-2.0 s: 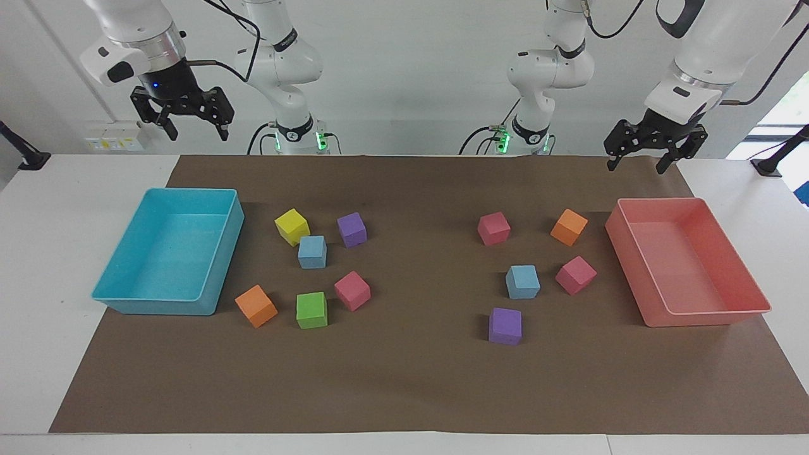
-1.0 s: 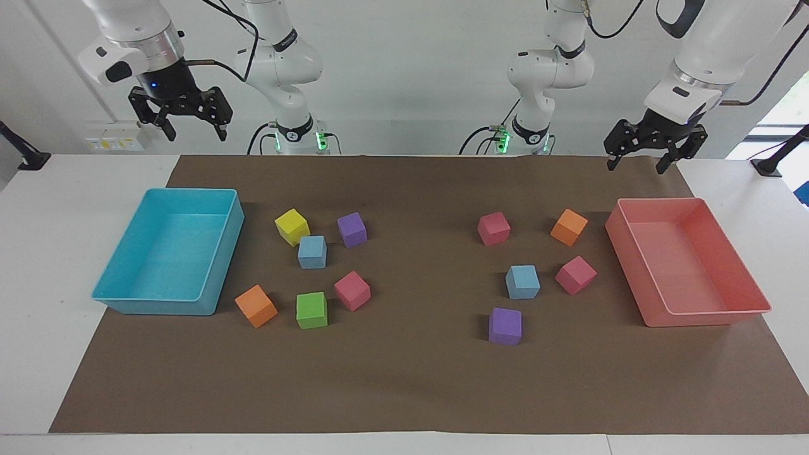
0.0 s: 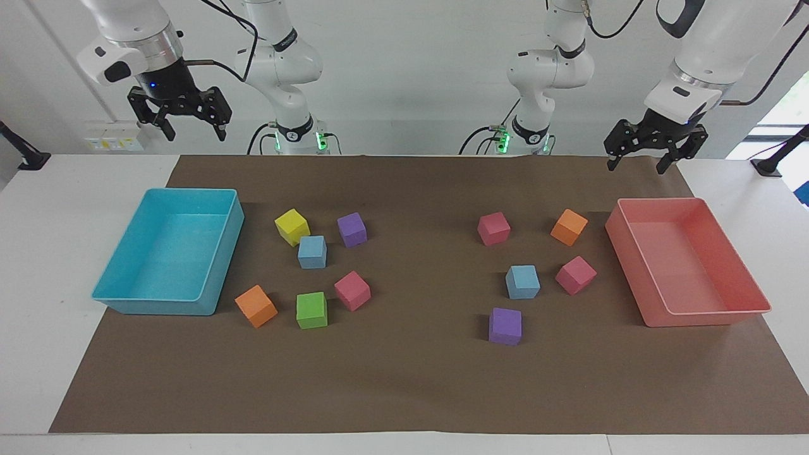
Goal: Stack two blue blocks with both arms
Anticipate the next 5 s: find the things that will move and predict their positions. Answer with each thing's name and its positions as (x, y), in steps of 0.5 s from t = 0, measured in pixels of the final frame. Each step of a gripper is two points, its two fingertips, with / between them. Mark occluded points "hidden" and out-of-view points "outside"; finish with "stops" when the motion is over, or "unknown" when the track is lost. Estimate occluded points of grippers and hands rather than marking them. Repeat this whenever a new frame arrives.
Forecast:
blue block: (312, 252) (312, 252) (312, 252) (312, 252) (312, 252) (312, 252) (312, 252) (310, 253) (308, 254) (312, 252) (341, 246)
robot's right gripper: (177, 139)/(225, 139) (200, 179)/(244, 178) (255, 213)/(295, 214) (271, 237)/(308, 238) (285, 252)/(320, 254) (292, 249)/(325, 251) (293, 249)/(325, 250) (296, 251)/(324, 252) (302, 253)/(322, 253) (300, 246)/(322, 246) (326, 244)/(350, 242)

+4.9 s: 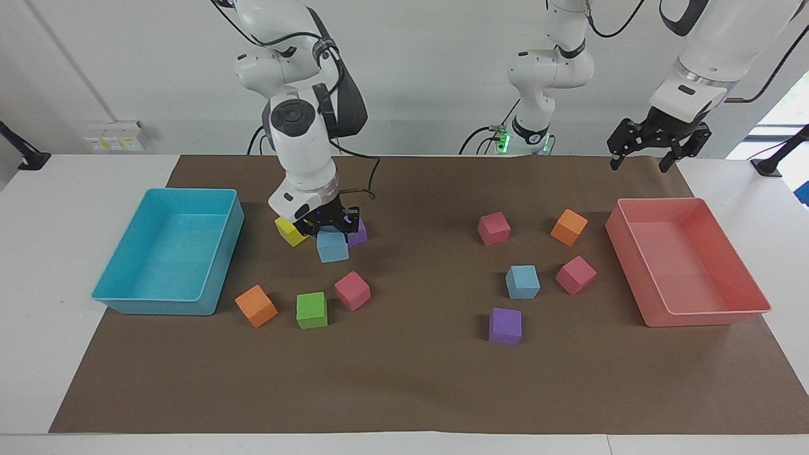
blue block: (332, 245) (393, 250) (409, 257) (419, 260) stops
robot's left gripper: (619, 166)/(665, 168) (619, 166)/(665, 168) (619, 166)/(665, 168) (619, 166)/(665, 168) (619, 166)/(665, 168) (619, 166)/(665, 168) (619, 166)/(665, 168) (619, 168)/(665, 169) (622, 182)/(669, 184) (611, 214)/(657, 217) (586, 248)/(630, 251)
robot's right gripper: (322, 243)/(345, 242) (379, 250)/(402, 248) (404, 261)/(425, 259) (410, 260)/(430, 259) (406, 260)/(426, 260) (410, 259)/(430, 258) (410, 258)/(430, 257) (404, 253)/(438, 252) (379, 237)/(417, 235) (371, 238)/(406, 235) (371, 246)/(400, 239)

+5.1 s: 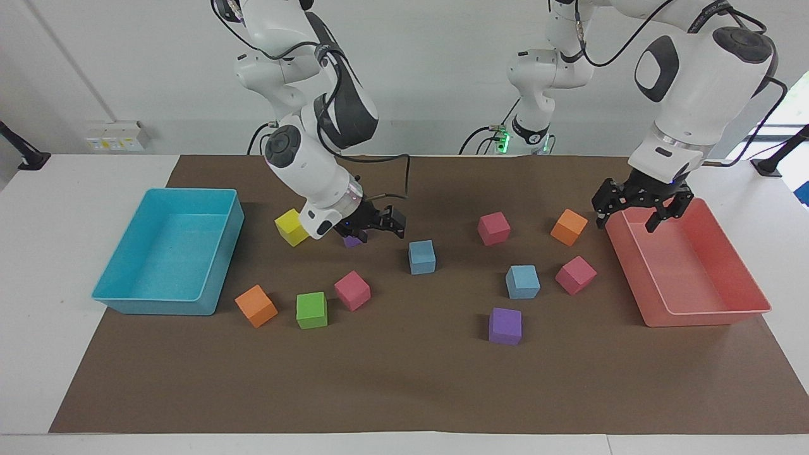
blue block: (522, 282) (522, 282) (522, 282) (522, 282) (522, 282) (522, 282) (521, 281) (496, 272) (458, 259) (434, 252) (430, 249)
robot's left gripper: (575, 257)/(618, 260) (535, 277)/(574, 280) (526, 286)/(563, 288) (516, 284)/(552, 287) (508, 286)/(543, 289) (509, 286)/(540, 287) (511, 287)/(532, 287) (494, 278)/(516, 278) (440, 260)/(464, 261) (420, 256)/(442, 256) (415, 253)/(437, 252)
robot's right gripper: (373, 249)/(401, 240) (387, 250)/(398, 246) (391, 251)/(391, 251) stops

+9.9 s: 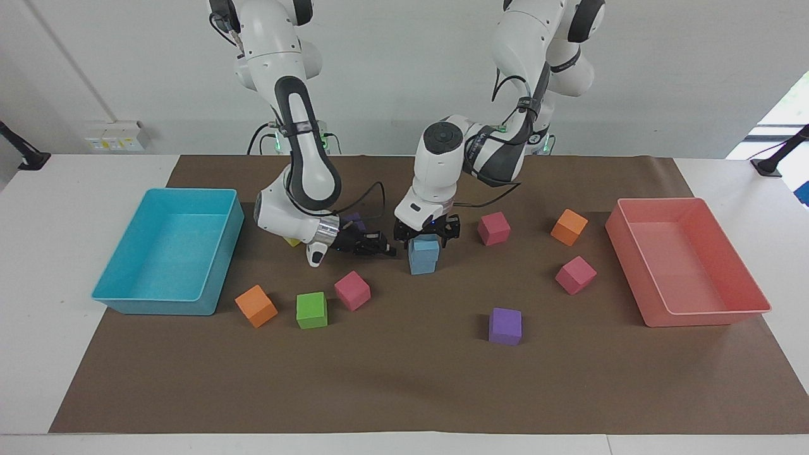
robot's left gripper: (407, 249)/(441, 247) (408, 242)/(444, 241) (488, 218)/(529, 218) (595, 207)/(639, 209) (613, 174)/(658, 176) stops
robot's right gripper: (394, 254)/(394, 254) (394, 254)/(394, 254) (393, 256)/(393, 256) (384, 254)/(384, 254) (352, 256)/(358, 254) (304, 256)/(339, 249) (260, 241)/(301, 235) (207, 192)/(254, 189) (181, 151)/(229, 152) (189, 146)/(234, 148) (183, 140)/(229, 141)

